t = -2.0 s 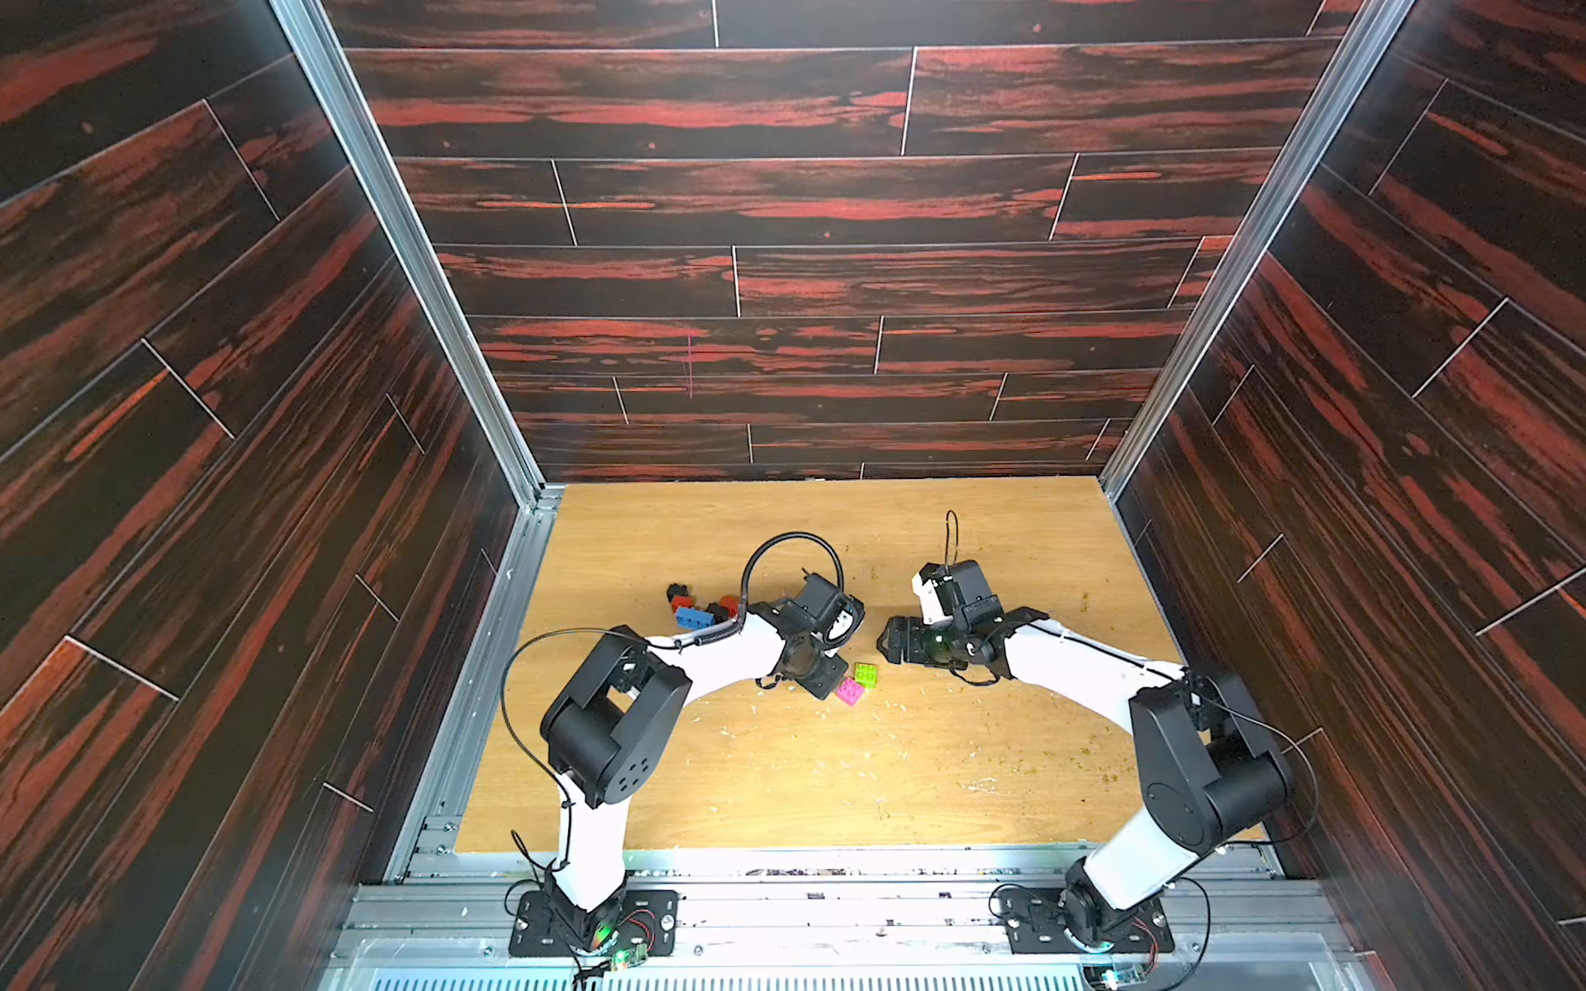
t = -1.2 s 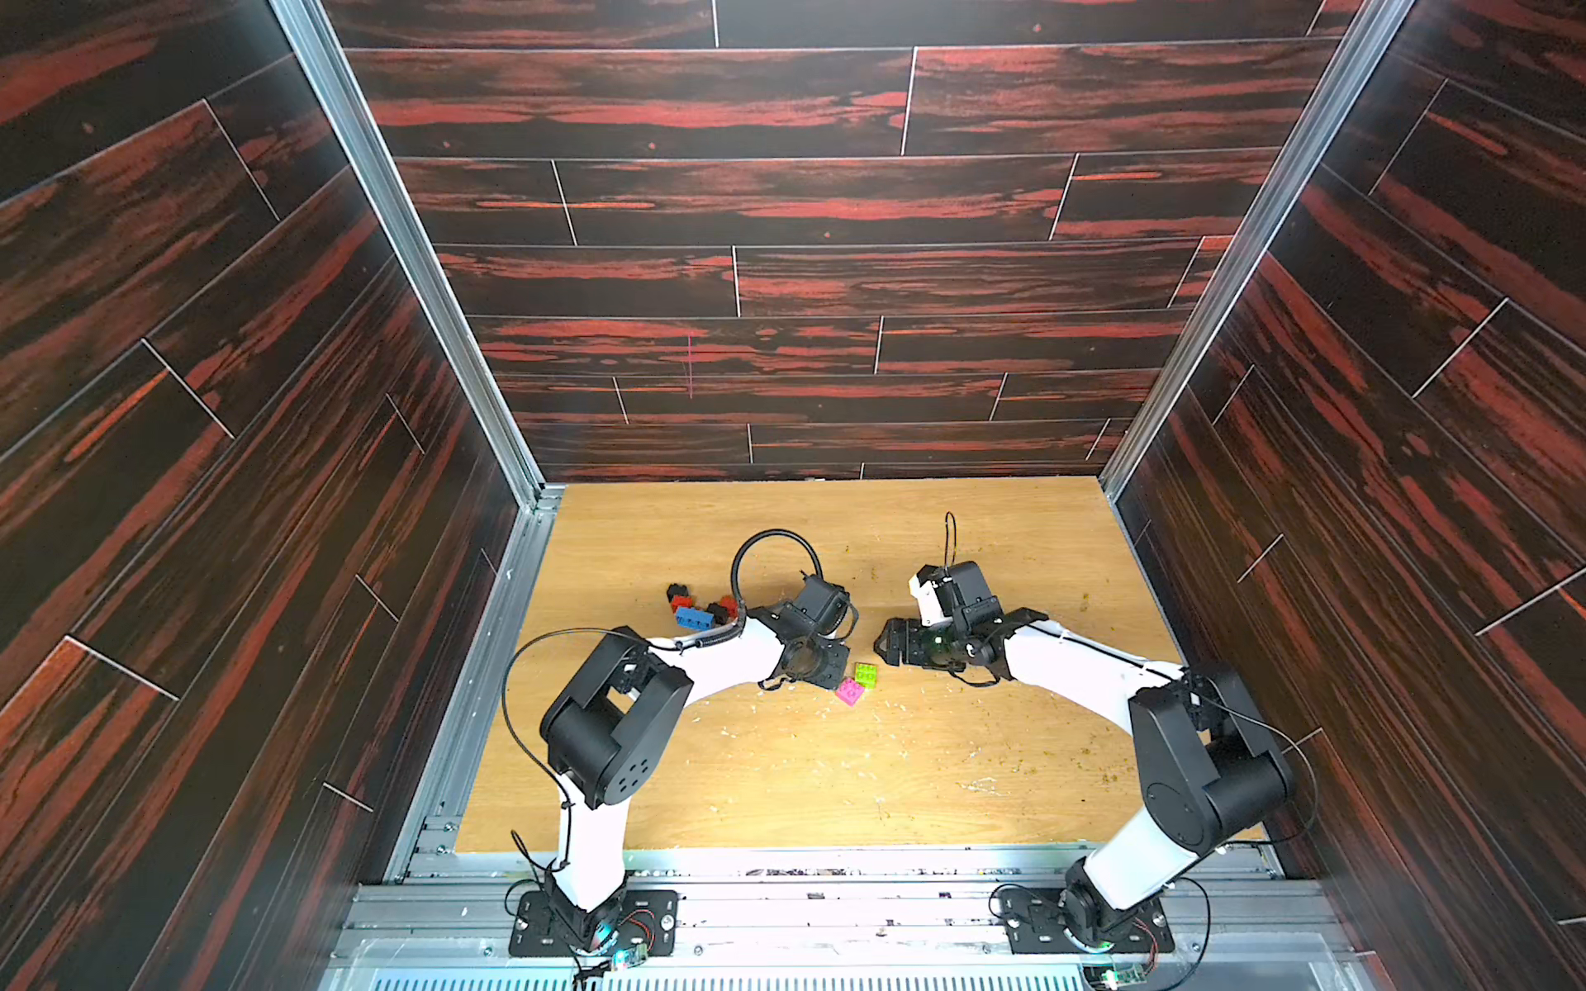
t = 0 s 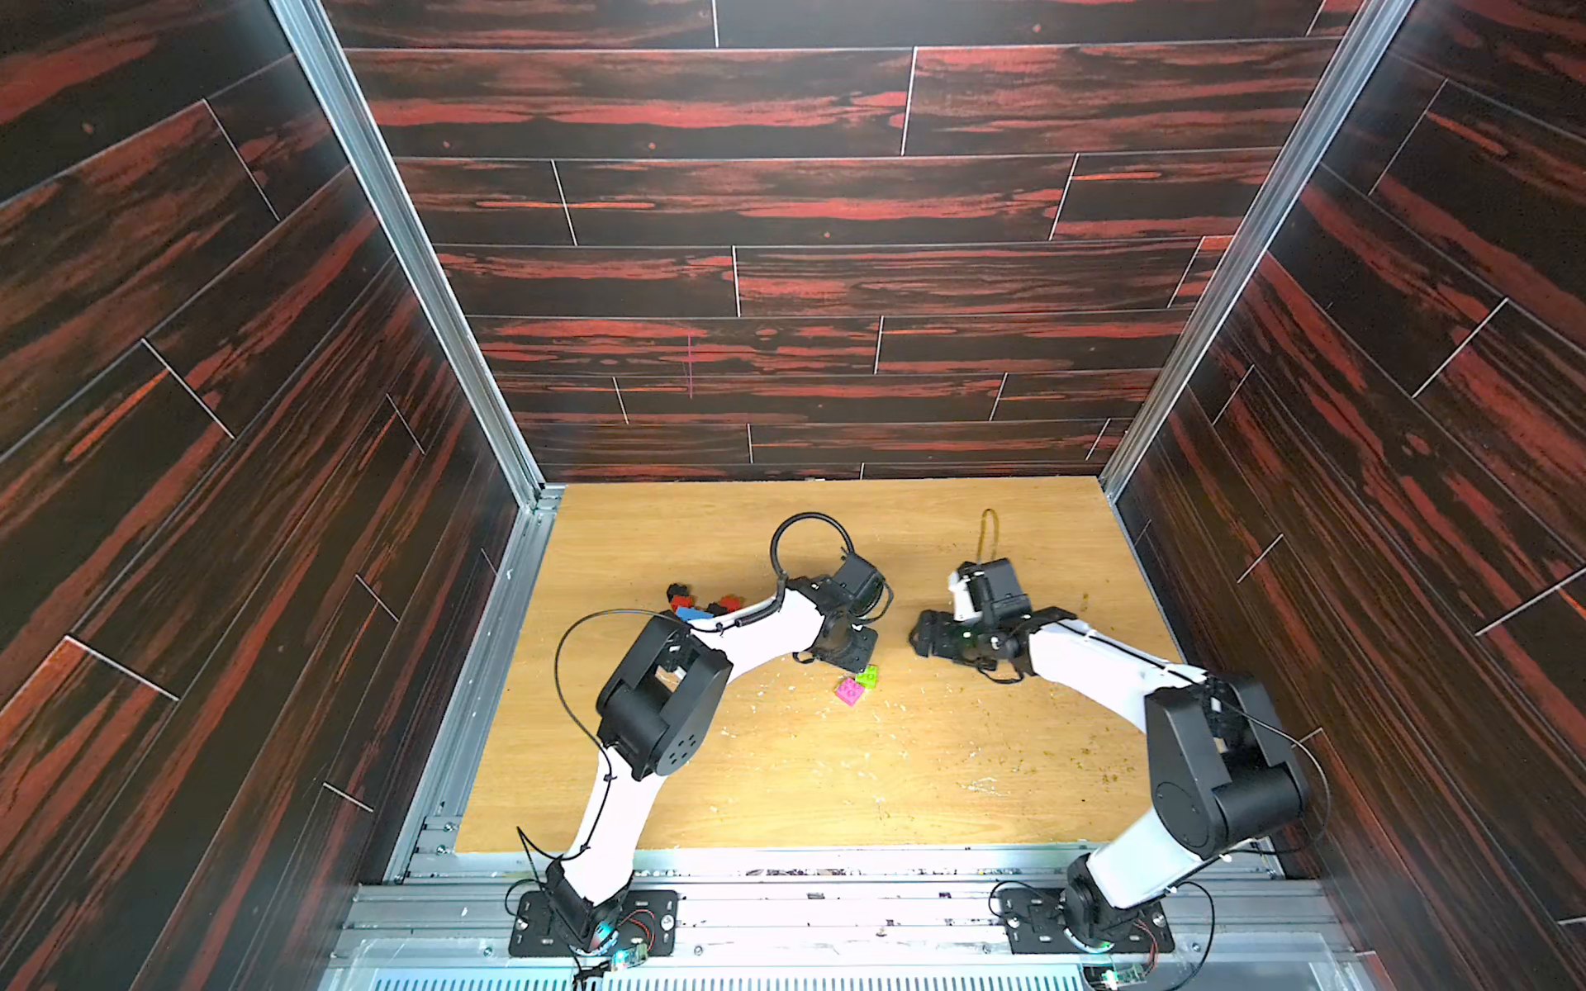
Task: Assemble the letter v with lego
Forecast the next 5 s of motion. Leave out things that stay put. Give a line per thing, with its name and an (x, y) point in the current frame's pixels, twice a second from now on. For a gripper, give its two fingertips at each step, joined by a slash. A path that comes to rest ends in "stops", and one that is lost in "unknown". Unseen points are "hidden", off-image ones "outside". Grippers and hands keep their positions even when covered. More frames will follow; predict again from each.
left gripper: (870, 654)/(857, 671) (875, 654)/(863, 671) (871, 659)/(859, 676) (850, 666)/(836, 686) (821, 667)/(809, 688) (810, 684)/(800, 706) stops

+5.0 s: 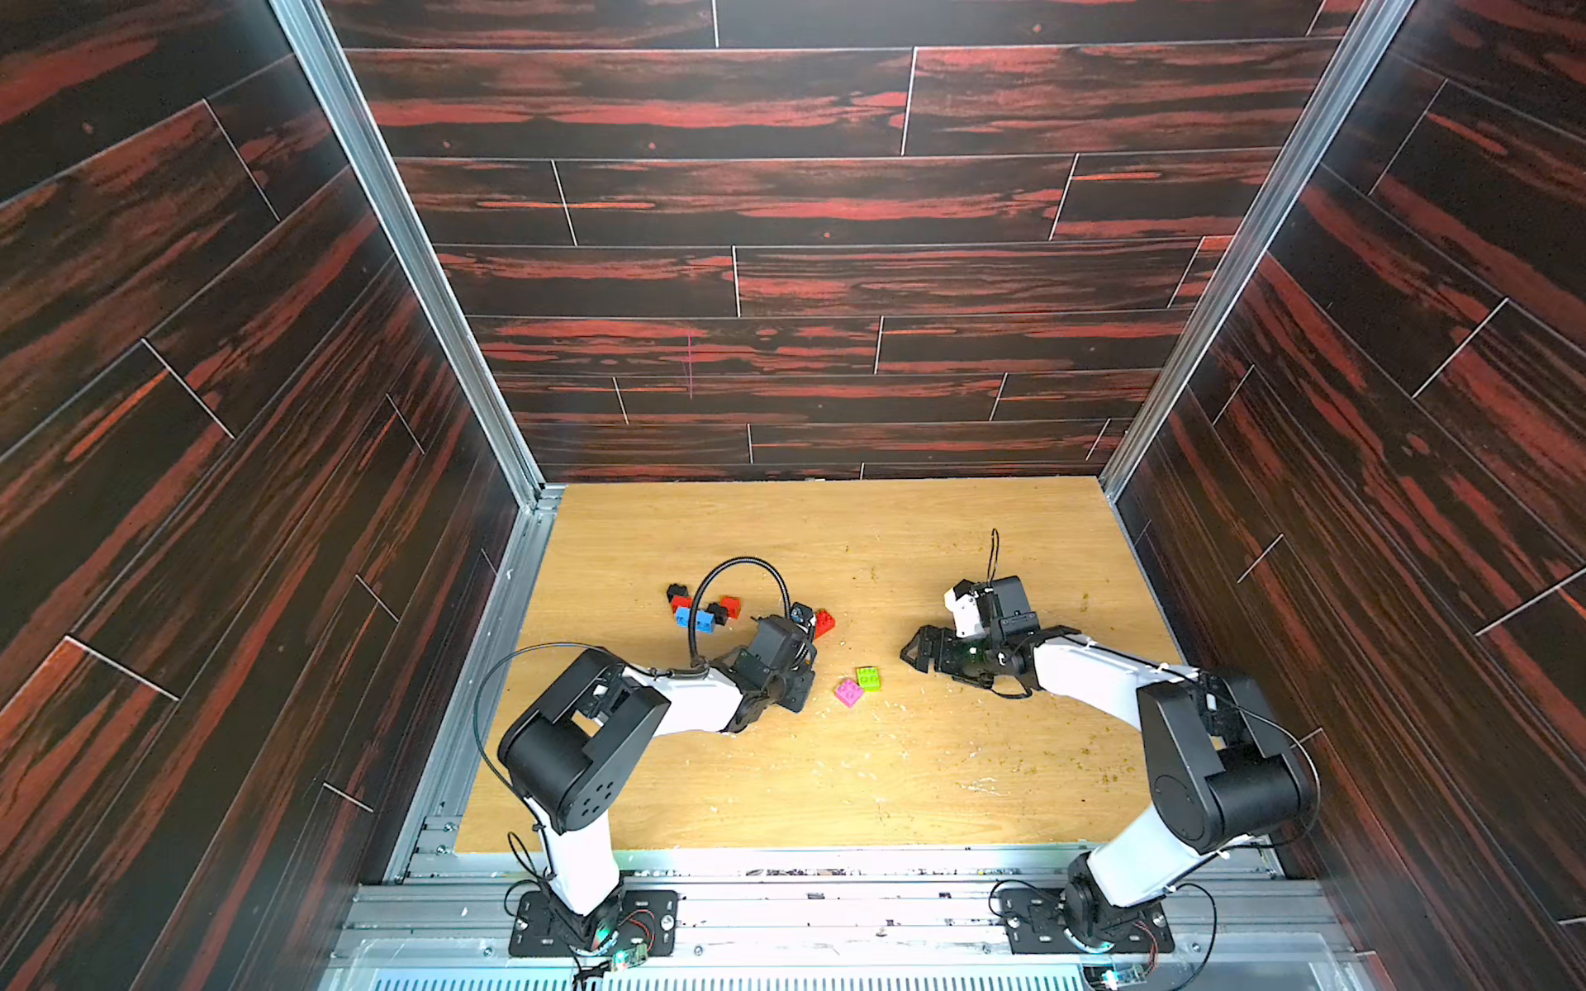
left gripper: (810, 686)/(798, 711) (804, 657)/(792, 679) (800, 642)/(788, 661) (804, 638)/(792, 658) (807, 637)/(795, 657) (806, 642)/(794, 662) (813, 644)/(802, 664) stops
right gripper: (909, 666)/(902, 652) (892, 673)/(883, 656) (876, 681)/(865, 664) stops

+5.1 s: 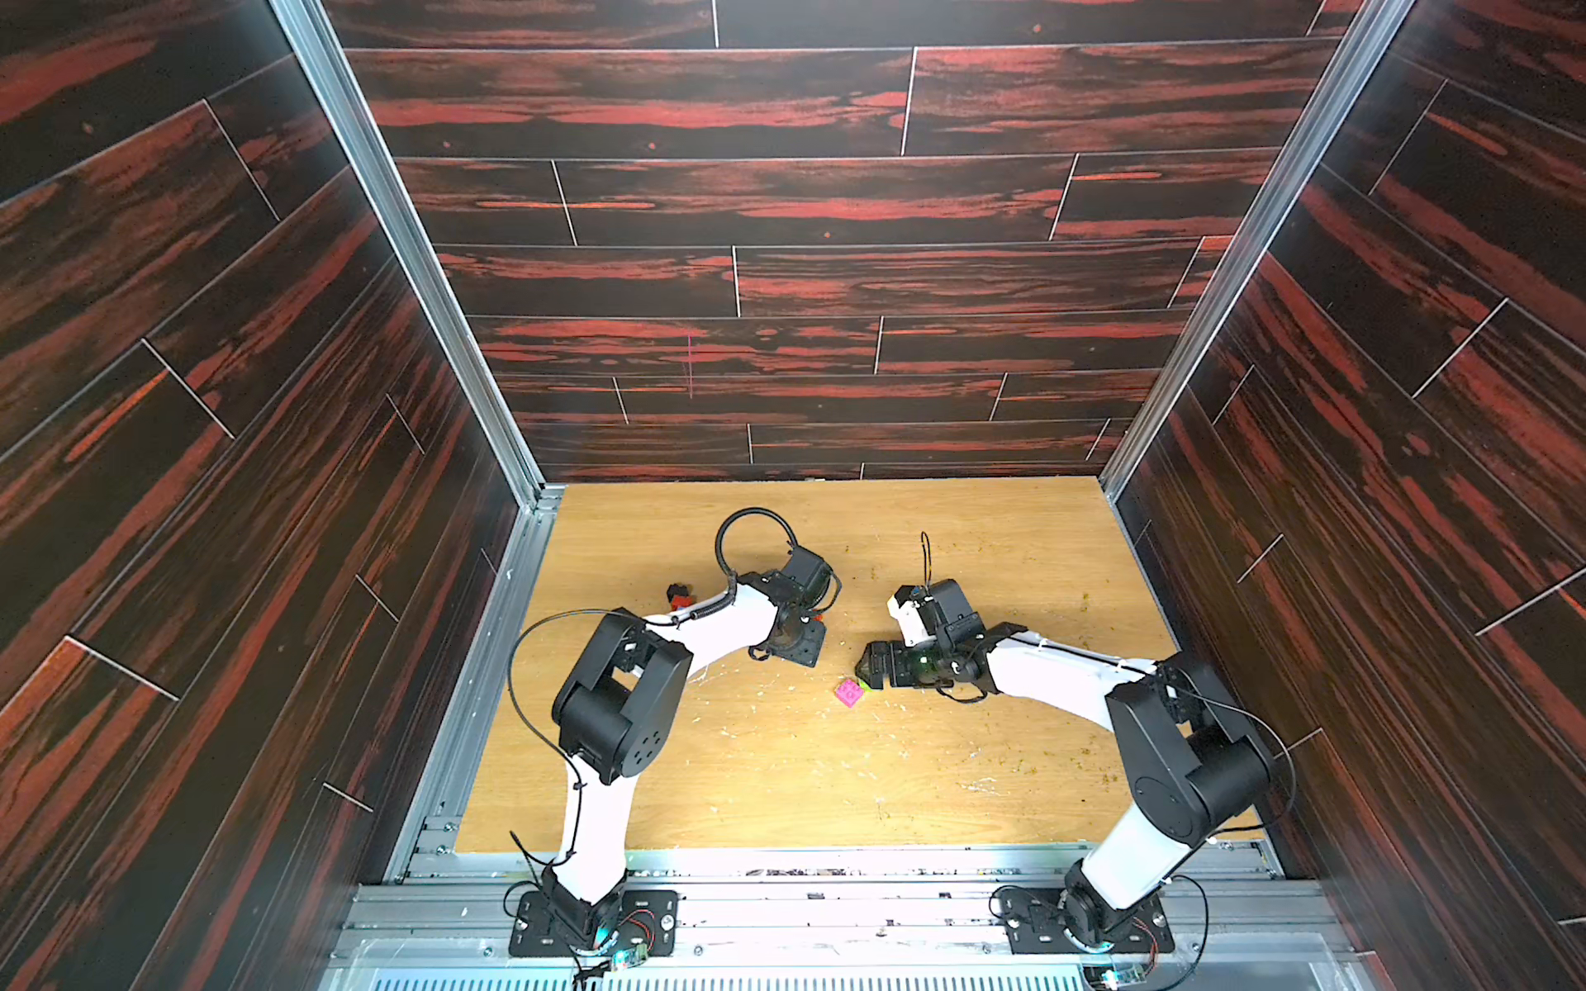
left gripper: (820, 644)/(810, 666) (806, 638)/(797, 657) (796, 614)/(789, 635) (805, 648)/(803, 688) (802, 669)/(800, 717) (785, 680)/(782, 729) (782, 682)/(781, 731) (780, 683)/(781, 731) (778, 684)/(781, 731) (778, 686)/(779, 733) (772, 694)/(772, 742)
right gripper: (867, 686)/(857, 669) (866, 691)/(854, 673) (869, 700)/(857, 680) (861, 726)/(850, 693) (854, 734)/(843, 697) (843, 732)/(831, 695) (838, 724)/(825, 690) (845, 726)/(830, 693) (852, 728)/(835, 696) (854, 728)/(839, 696) (858, 715)/(846, 681)

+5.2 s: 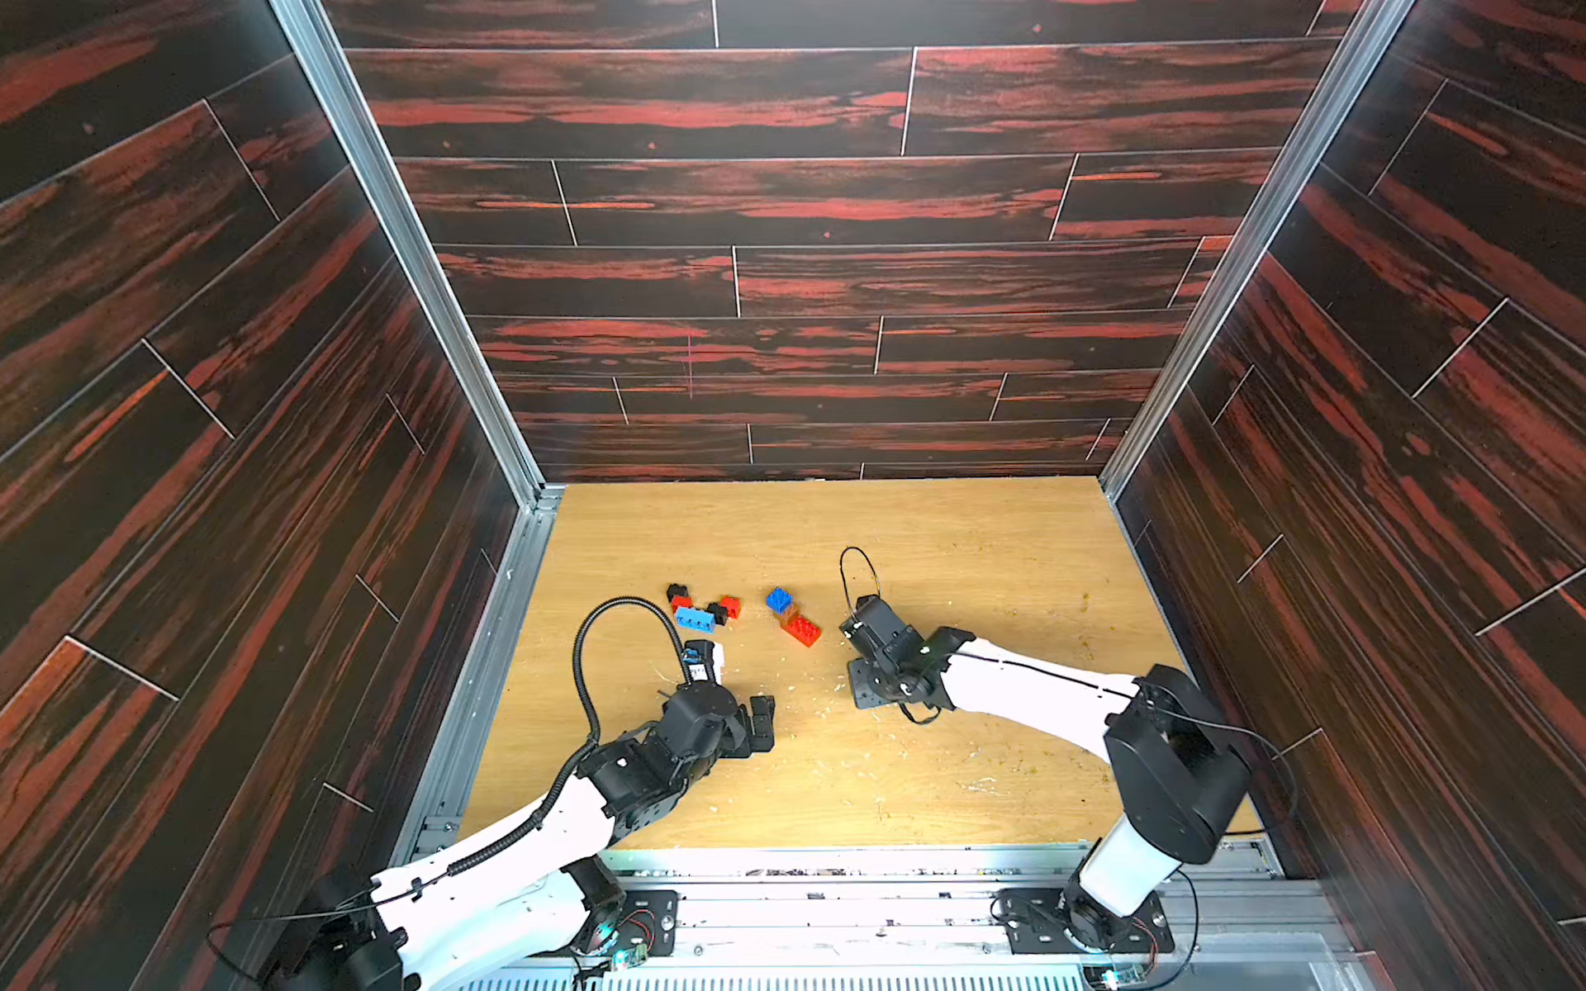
left gripper: (768, 699)/(768, 748) (768, 701)/(768, 751) (768, 703)/(767, 752) (767, 706)/(766, 754) (763, 706)/(763, 756) (752, 706)/(754, 756) (743, 706)/(746, 756) (740, 707)/(745, 756) (738, 709)/(740, 759) stops
right gripper: (860, 706)/(850, 671) (850, 697)/(842, 662) (851, 701)/(844, 666) (850, 701)/(842, 666) (838, 701)/(830, 669) (824, 731)/(808, 699) (812, 745)/(792, 712) (818, 699)/(808, 662) (847, 682)/(842, 647) (839, 683)/(834, 650) (815, 695)/(805, 665)

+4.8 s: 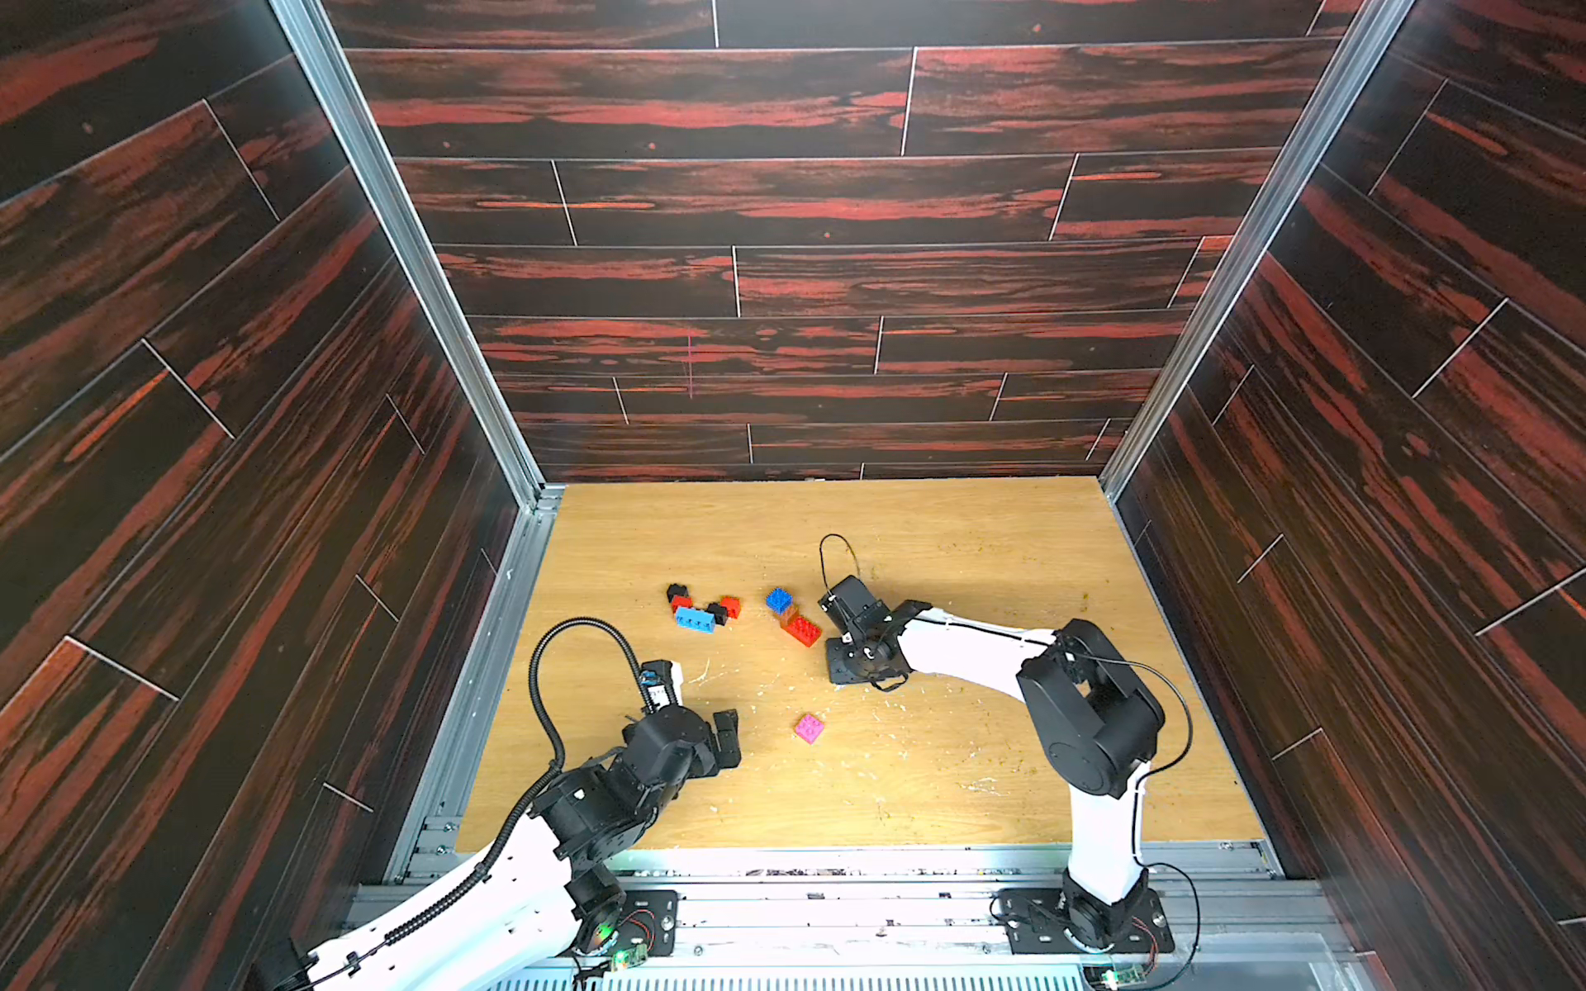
right gripper: (833, 681)/(828, 649) (796, 711)/(778, 684) (789, 726)/(768, 696) (827, 759)/(802, 726) (823, 765)/(798, 733) (825, 761)/(798, 731) (825, 761)/(798, 731) (825, 761)/(798, 731) (821, 757)/(794, 727) (800, 710)/(776, 680) (800, 722)/(776, 692)

